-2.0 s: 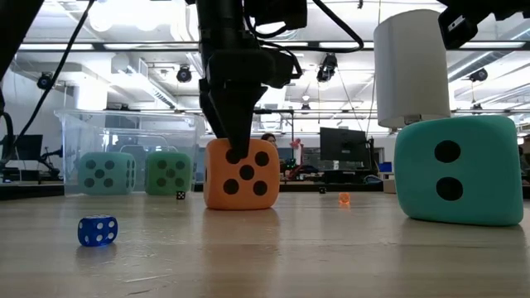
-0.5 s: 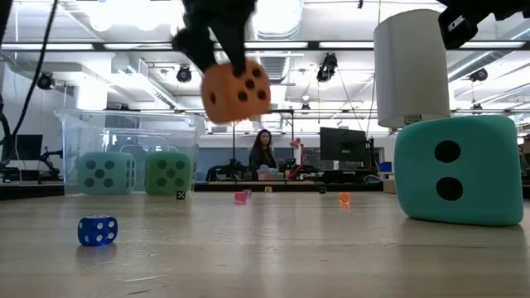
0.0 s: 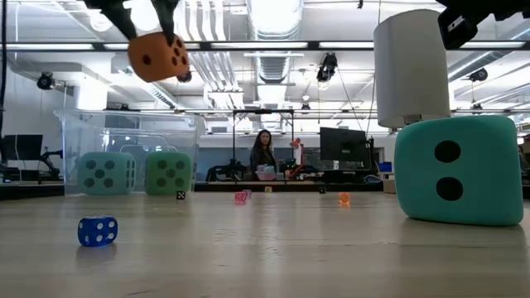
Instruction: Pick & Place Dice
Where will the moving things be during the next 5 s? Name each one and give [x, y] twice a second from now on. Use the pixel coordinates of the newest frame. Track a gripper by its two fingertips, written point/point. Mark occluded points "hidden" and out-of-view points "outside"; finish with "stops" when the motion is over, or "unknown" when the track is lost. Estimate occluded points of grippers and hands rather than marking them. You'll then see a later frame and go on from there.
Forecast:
large orange foam die: [158, 56] [130, 89] [121, 105] [121, 106] [118, 106] [112, 106] [115, 111] [111, 126] [109, 126] [112, 122] [108, 125]
robot's left gripper: [138, 48]/[169, 44] [101, 81]/[139, 86] [100, 90]/[141, 95] [101, 90]/[140, 95] [100, 91]/[141, 96] [90, 89]/[132, 97] [98, 94]/[139, 101] [87, 115]/[130, 123] [88, 114]/[131, 121] [89, 112]/[131, 120] [78, 123]/[123, 131]

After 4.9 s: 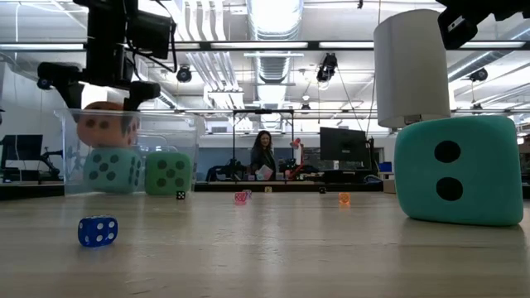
large orange foam die: [108, 125] [108, 123] [113, 115] [117, 115] [119, 115] [120, 116] [115, 117] [119, 96] [117, 111] [114, 126] [113, 130]
robot's left gripper: [79, 123]/[124, 131] [79, 120]/[124, 125] [87, 115]/[130, 119] [92, 116]/[135, 117] [96, 117]/[139, 117] [97, 117]/[139, 117] [90, 117]/[135, 117] [97, 94]/[140, 93] [96, 114]/[139, 113] [87, 134]/[134, 133] [87, 135]/[136, 132]

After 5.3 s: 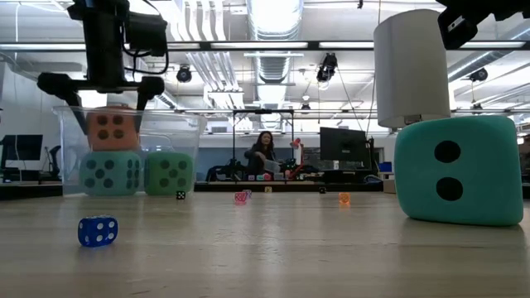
robot's left gripper: [87, 135]/[137, 132] [86, 126]/[137, 125] [93, 111]/[142, 108] [92, 92]/[141, 89] [95, 91]/[143, 86] [111, 73]/[148, 63] [115, 51]/[145, 37] [135, 22]/outside [146, 10]/outside outside [156, 0]/outside

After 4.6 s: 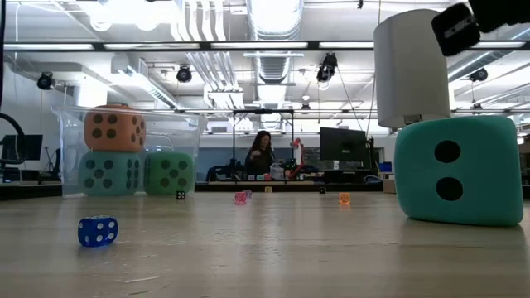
large teal foam die: [459, 171] [459, 171] [394, 172] [330, 173] [266, 174] stops
robot's left gripper: [155, 0]/outside [156, 0]/outside outside [157, 0]/outside outside outside outside [212, 17]/outside [249, 60]/[274, 26] [242, 106]/[275, 92] [251, 118]/[286, 102]
robot's right gripper: outside outside [471, 139]/[471, 139] [357, 165]/[357, 165] [294, 156]/[294, 156] [333, 93]/[333, 93] [383, 11]/[383, 11] outside outside outside outside

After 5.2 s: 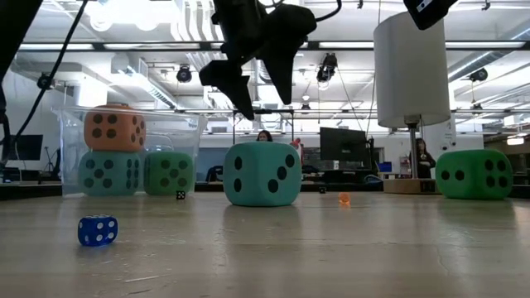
robot's left gripper: [251, 118]/[287, 102] [251, 118]/[286, 102] [245, 127]/[279, 113] [248, 142]/[284, 130] [241, 143]/[276, 134] [245, 154]/[280, 146] [239, 143]/[271, 134] [241, 144]/[271, 135] [240, 149]/[270, 142] [242, 143]/[270, 137] [242, 150]/[270, 143]

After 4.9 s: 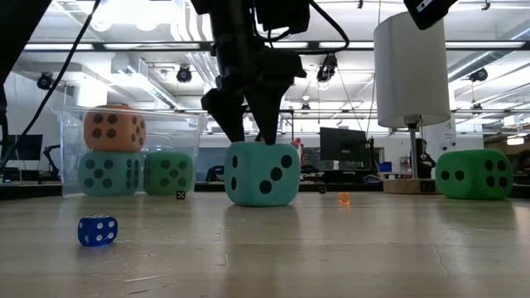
large teal foam die: [263, 174] [261, 174] [261, 174] [261, 173] [260, 173] [259, 173] [258, 173] [259, 174] [259, 174] [259, 174] [252, 154]
robot's left gripper: [241, 149]/[270, 143] [244, 142]/[271, 136] [244, 145]/[271, 141] [245, 148]/[272, 144] [245, 151]/[272, 147] [242, 148]/[269, 145] [243, 153]/[270, 149] [242, 162]/[270, 156] [241, 161]/[270, 156] [242, 160]/[268, 156] [240, 142]/[264, 133]

